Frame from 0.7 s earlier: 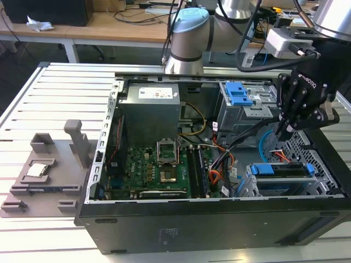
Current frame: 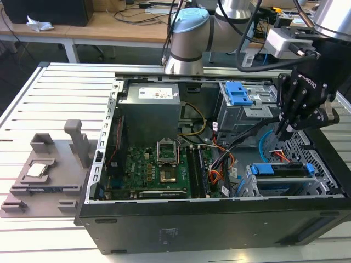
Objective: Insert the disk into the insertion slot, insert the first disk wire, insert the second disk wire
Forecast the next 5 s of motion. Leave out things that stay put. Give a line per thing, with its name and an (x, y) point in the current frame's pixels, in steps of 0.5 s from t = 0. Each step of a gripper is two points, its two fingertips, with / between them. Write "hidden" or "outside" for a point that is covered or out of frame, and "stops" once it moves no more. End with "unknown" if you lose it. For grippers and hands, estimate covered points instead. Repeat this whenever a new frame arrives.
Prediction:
gripper: (281, 134)/(282, 136) (281, 136)/(283, 138) (281, 137)/(283, 140) (281, 139)/(283, 141) (281, 140)/(282, 143) (281, 143)/(283, 146) (284, 149)/(286, 152) (286, 156)/(287, 159) (284, 158)/(286, 160) stops

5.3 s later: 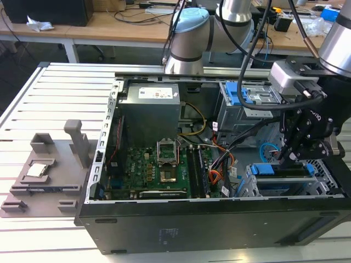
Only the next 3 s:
gripper: (283, 159)/(285, 162) (283, 161)/(285, 164) (282, 164)/(284, 166) (281, 162)/(285, 168) (286, 155)/(290, 161) (294, 148)/(294, 148) (298, 142)/(299, 142)

